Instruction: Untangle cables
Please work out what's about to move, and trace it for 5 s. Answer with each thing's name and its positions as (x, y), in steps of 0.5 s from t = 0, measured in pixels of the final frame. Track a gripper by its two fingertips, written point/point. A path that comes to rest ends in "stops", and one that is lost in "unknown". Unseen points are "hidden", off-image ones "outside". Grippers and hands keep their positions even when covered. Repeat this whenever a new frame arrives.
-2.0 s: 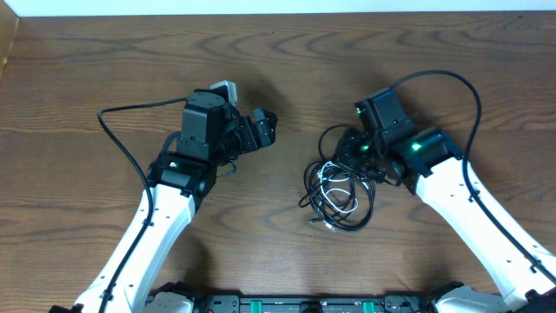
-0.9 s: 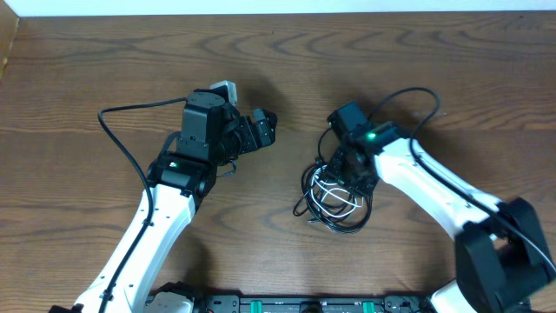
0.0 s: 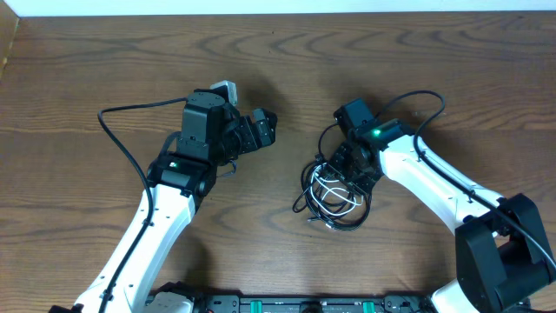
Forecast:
black cable: (335, 189) (335, 189) (335, 190) (340, 184) (338, 168) (340, 172) (340, 172) (344, 172) (335, 166) (336, 174) (336, 174)
white cable: (333, 192) (333, 192) (334, 192) (339, 191) (340, 174) (338, 174) (340, 175) (343, 176) (337, 166) (334, 174) (333, 174)
robot's right gripper: (330, 173)/(346, 186) (330, 170)/(347, 185) (329, 175)/(337, 184) (331, 184)/(331, 184) (342, 167)/(343, 167) (361, 167)/(371, 167) (336, 177)/(344, 177) (341, 182)/(341, 182) (334, 167)/(334, 167) (324, 165)/(326, 164) (328, 167)/(342, 165)

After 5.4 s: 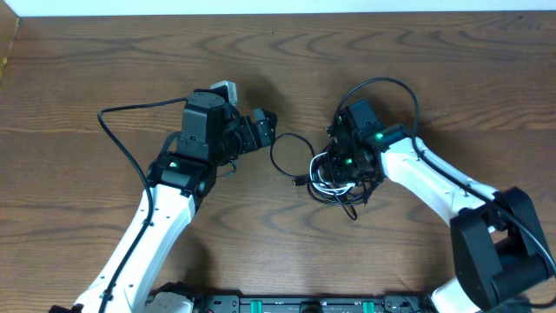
black cable: (336, 174) (336, 174) (336, 174) (338, 172) (341, 166) (341, 164) (344, 158) (348, 155) (349, 155) (349, 155) (345, 152)
white cable: (333, 175) (334, 175) (334, 176) (337, 175) (341, 168) (343, 165) (347, 159) (351, 156) stops
robot's right gripper: (328, 176)/(335, 175) (356, 169)/(363, 168) (332, 174)/(342, 174) (342, 177)/(342, 177) (352, 150)/(352, 150) (357, 161)/(357, 161) (359, 146)/(359, 146) (356, 140)/(377, 133) (328, 141)/(342, 139) (327, 146)/(339, 147) (327, 150)/(327, 150)

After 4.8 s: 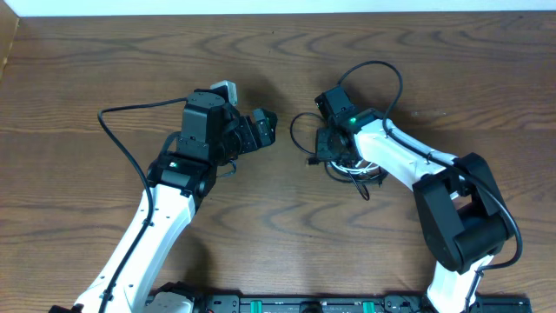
black cable: (347, 155) (343, 152) (341, 151) (339, 151) (331, 149) (326, 150) (324, 151) (323, 153) (322, 156) (328, 151) (353, 134)
white cable: (353, 156) (347, 154) (344, 153) (342, 152) (336, 150) (331, 150) (328, 153) (325, 157) (324, 164) (326, 146) (352, 112)
robot's right gripper: (329, 150)/(329, 150) (327, 128)/(327, 128) (320, 139)/(327, 140) (317, 141)/(325, 142) (315, 143)/(315, 143) (316, 129)/(316, 129) (323, 138)/(323, 138) (305, 148)/(318, 147) (290, 166)/(296, 166) (301, 139)/(301, 139) (368, 72)/(368, 72)

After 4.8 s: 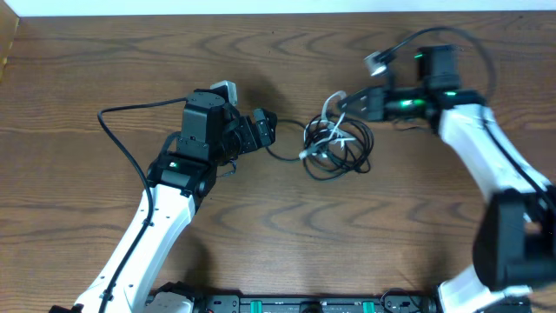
black cable: (333, 147) (382, 115) (388, 121) (397, 121) (398, 121) (398, 121) (398, 121) (396, 123) (388, 152) (392, 165) (400, 161)
white cable: (327, 130) (389, 85) (407, 95) (386, 107) (395, 115) (395, 115) (392, 116) (387, 113) (394, 127) (401, 138) (409, 156)
robot's right gripper: (340, 104)/(340, 104) (406, 37)/(406, 37) (459, 42)/(459, 42) outside (439, 73)/(451, 75) (399, 108)/(426, 117) (397, 117)/(403, 122) (393, 88)/(393, 88) (434, 80)/(434, 80) (446, 80)/(446, 80) (441, 48)/(444, 48)

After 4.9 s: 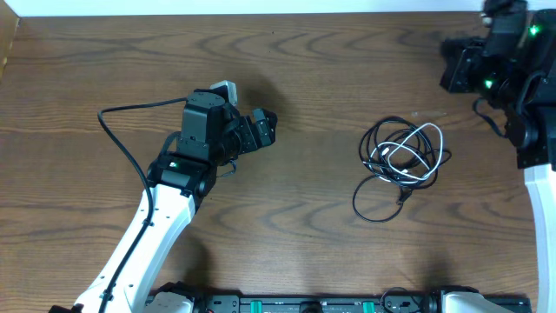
robot's right gripper: (441, 46)/(441, 46) (440, 72)/(442, 72) (427, 84)/(429, 83) (416, 94)/(426, 94) (378, 141)/(398, 143) (395, 149)/(405, 151) (408, 160)/(415, 162) (408, 161)/(415, 162) (415, 135)/(422, 137) (447, 105)/(473, 111) (448, 106)/(478, 112)

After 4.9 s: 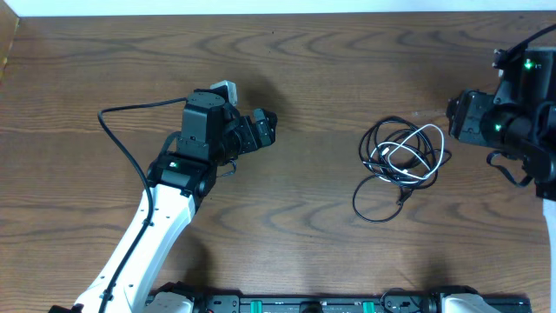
black cable: (400, 161) (400, 161) (400, 161) (400, 161) (400, 161) (400, 161) (398, 161) (388, 162) (375, 160) (354, 151) (354, 149)
white cable: (409, 156) (409, 156) (409, 156) (409, 156) (409, 156) (409, 156) (403, 157) (379, 148) (357, 133) (346, 90) (359, 65)
robot's left gripper: (240, 126)/(276, 117) (240, 126)/(276, 117) (240, 126)/(276, 117) (240, 126)/(276, 117) (240, 126)/(276, 117) (240, 126)/(276, 117) (240, 126)/(276, 117) (240, 126)/(276, 117) (240, 126)/(276, 117) (255, 132)/(290, 127) (285, 140)/(321, 145)
robot's right gripper: (450, 107)/(480, 113) (441, 104)/(471, 111) (438, 108)/(469, 115) (434, 110)/(467, 117) (393, 134)/(410, 141) (392, 145)/(413, 154) (387, 166)/(413, 167) (354, 170)/(354, 170) (324, 92)/(324, 92) (339, 32)/(339, 32) outside

